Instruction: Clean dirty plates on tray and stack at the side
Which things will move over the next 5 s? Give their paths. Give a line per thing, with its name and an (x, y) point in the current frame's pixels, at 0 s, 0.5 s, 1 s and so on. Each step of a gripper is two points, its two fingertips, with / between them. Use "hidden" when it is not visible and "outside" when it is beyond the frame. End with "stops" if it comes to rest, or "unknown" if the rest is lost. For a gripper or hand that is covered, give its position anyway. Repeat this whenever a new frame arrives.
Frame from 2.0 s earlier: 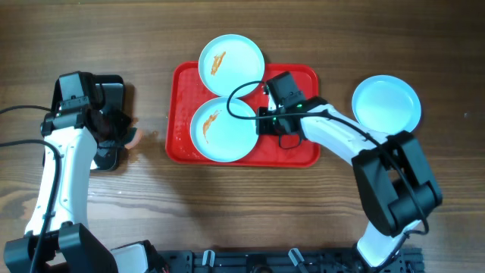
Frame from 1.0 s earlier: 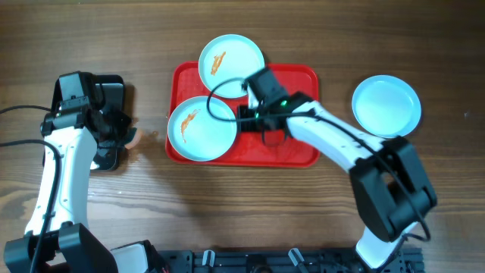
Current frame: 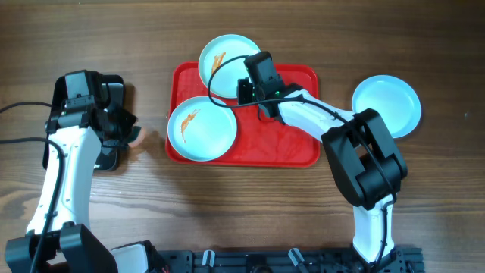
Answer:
light blue plate with sauce smear: (231, 66) (261, 71) (283, 86) (283, 86) (284, 86) (285, 101) (291, 124) (290, 132) (282, 129) stops
robot's right gripper: (245, 87)/(245, 87) (265, 99)/(266, 99) (272, 105)/(273, 105) (258, 88)/(271, 88) (249, 103)/(259, 102) (253, 115)/(254, 115) (264, 146)/(265, 146) (265, 147)/(265, 146) (254, 130)/(282, 120) (288, 115)/(320, 120) (293, 142)/(308, 147)

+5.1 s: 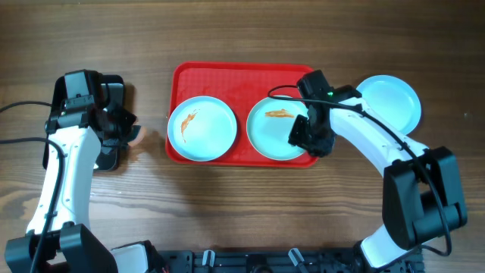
light blue plate with sauce smear: (280, 128) (280, 128) (278, 126) (271, 123) (271, 122) (272, 125) (272, 130) (272, 131) (272, 131) (273, 130) (281, 125)
robot's right gripper: (295, 145)/(309, 152) (286, 150)/(297, 159) (293, 153)/(296, 156) (298, 137)/(299, 137) (305, 116)/(305, 116) (300, 115)/(301, 115) (297, 123)/(329, 110) (238, 106)/(263, 97) (229, 154)/(230, 154) (240, 157)/(240, 157) (251, 150)/(251, 150)

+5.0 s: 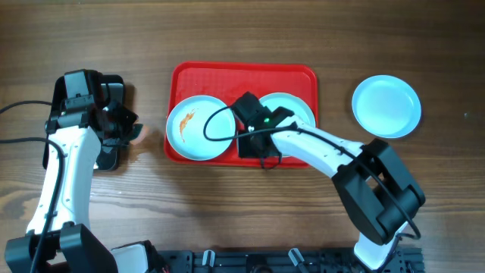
orange and green sponge: (138, 133) (138, 133) (138, 133) (138, 133) (138, 133) (151, 131) (174, 129) (193, 137) (198, 142) (211, 139) (215, 135)
robot's left gripper: (125, 121)/(125, 121) (125, 121)/(125, 120) (125, 121)/(125, 120) (125, 121)/(125, 120) (125, 121)/(125, 120) (127, 120)/(127, 120) (169, 113)/(169, 113) (190, 125)/(190, 125) (194, 128)/(195, 128) (208, 124)/(208, 124) (210, 123)/(210, 123)
robot's right gripper: (251, 150)/(251, 150) (225, 143)/(243, 143) (225, 141)/(239, 144) (223, 142)/(235, 146) (225, 144)/(235, 147) (231, 143)/(231, 143) (237, 138)/(237, 138) (240, 137)/(240, 137) stops

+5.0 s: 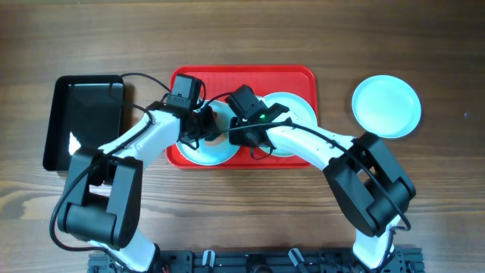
light blue plate with sauce smear: (208, 133) (208, 133) (208, 133) (208, 133) (208, 133) (208, 133) (208, 133) (206, 132) (208, 133) (208, 133) (215, 121)
orange and green sponge: (215, 135) (204, 138) (192, 139) (195, 141) (210, 141) (210, 146) (194, 146) (191, 140) (187, 136) (158, 133) (144, 133)
robot's left gripper: (210, 123)/(210, 123) (196, 125)/(196, 125) (183, 128)/(183, 128) (194, 126)/(194, 126) (207, 129)/(207, 129) (204, 136)/(204, 136) (181, 139)/(181, 139) (176, 126)/(176, 126) (171, 117)/(171, 116) (151, 112)/(151, 112) (114, 121)/(114, 121)
robot's right gripper: (241, 137)/(241, 137) (241, 137)/(241, 137) (241, 137)/(241, 137) (241, 137)/(241, 137) (241, 137)/(241, 137) (242, 137)/(242, 137) (241, 137)/(242, 137) (239, 138)/(240, 138) (241, 138)/(241, 138) (241, 137)/(242, 137) (249, 128)/(249, 128)

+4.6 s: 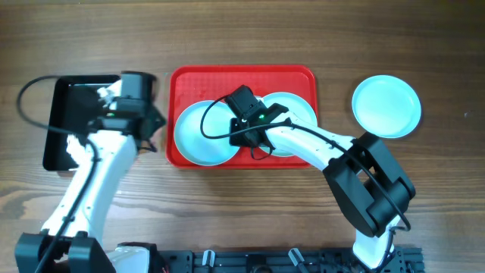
light blue plate with sauce smear: (208, 133) (217, 118) (226, 102) (221, 89) (217, 84) (217, 88) (212, 95) (254, 77) (366, 72) (392, 89) (388, 99)
orange and green sponge: (152, 132) (142, 133) (133, 134) stops
robot's left gripper: (141, 116)/(141, 116) (112, 121)/(113, 121) (114, 123)/(114, 123) stops
robot's right gripper: (242, 137)/(242, 137) (251, 121)/(251, 121) (266, 94)/(266, 94) (239, 75)/(239, 74) (236, 63)/(236, 62) (240, 80)/(241, 80) (236, 98)/(236, 98) (305, 58)/(306, 58) (405, 96)/(405, 96) (416, 115)/(416, 116) (412, 122)/(412, 122)

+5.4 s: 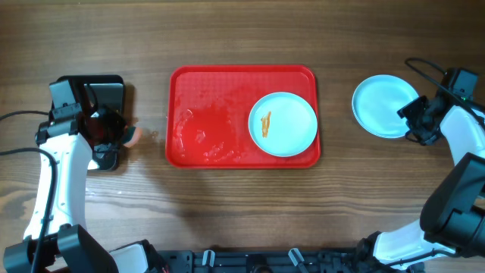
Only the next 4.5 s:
light blue plate with sauce smear: (283, 124) (283, 124) (283, 124) (283, 124) (283, 124) (283, 124) (283, 124) (282, 124) (277, 122) (256, 115)
robot's right gripper: (405, 116)/(418, 132) (389, 94)/(394, 102) (310, 111)/(330, 119) (307, 124)/(318, 128) (310, 125)/(321, 129) (309, 129)/(318, 131) (313, 131)/(318, 133) (311, 132)/(318, 134) (309, 138)/(312, 139) (284, 131)/(287, 132)

